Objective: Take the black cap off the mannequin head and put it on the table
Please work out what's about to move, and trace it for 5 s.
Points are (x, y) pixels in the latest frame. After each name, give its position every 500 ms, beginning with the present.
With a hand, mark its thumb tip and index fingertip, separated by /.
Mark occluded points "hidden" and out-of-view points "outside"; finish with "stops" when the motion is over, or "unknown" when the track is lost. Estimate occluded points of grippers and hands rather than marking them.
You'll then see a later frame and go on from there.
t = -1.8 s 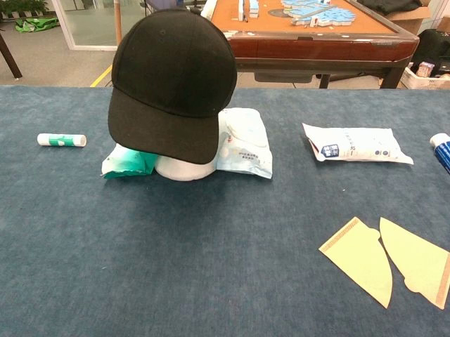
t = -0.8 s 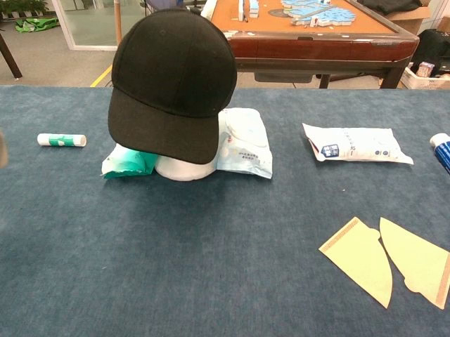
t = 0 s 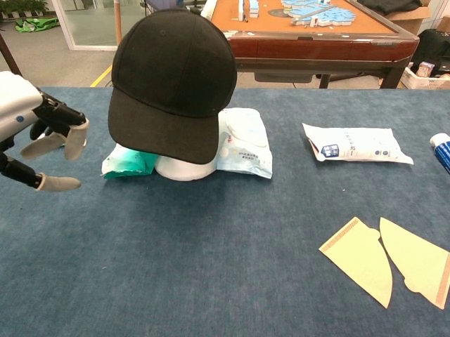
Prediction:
left robot hand: (79, 184)/(71, 159) (97, 166)/(86, 143) (112, 161)/(99, 138) (127, 152)/(113, 129) (132, 143)/(131, 107) (141, 148)/(148, 102) (145, 152)/(153, 111) (151, 154)/(163, 114) (155, 150)/(165, 115) (154, 140)/(163, 115) (151, 132)/(160, 115)

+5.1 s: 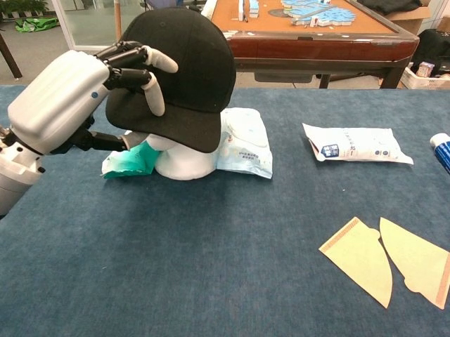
black baseball cap: (173, 79) (173, 69) (176, 51) (181, 48) (183, 45) (186, 42) (190, 39) (191, 34) (174, 20) (104, 27) (71, 49)
left robot hand: (150, 131)/(160, 114) (147, 108)/(155, 95) (150, 67)/(157, 60) (160, 48)/(167, 41) (168, 28)/(175, 17) (179, 12)/(182, 2) (188, 0)/(190, 0) (197, 0)/(198, 0) outside outside (37, 0)/(38, 0)

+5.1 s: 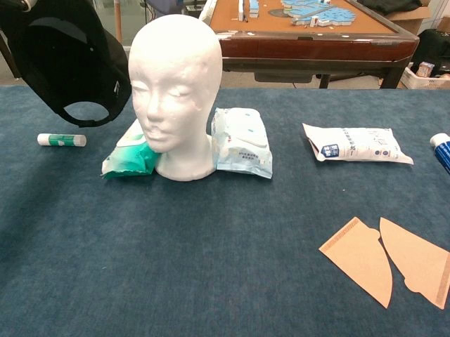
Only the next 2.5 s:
black baseball cap: (67, 53) (44, 81) (36, 116) (26, 147) (19, 173) (15, 184)
white and green glue stick: (62, 140) (53, 150) (41, 165) (37, 171) hidden hidden
left robot hand: (37, 0)/(38, 0) (11, 19)/(12, 7) outside outside outside outside

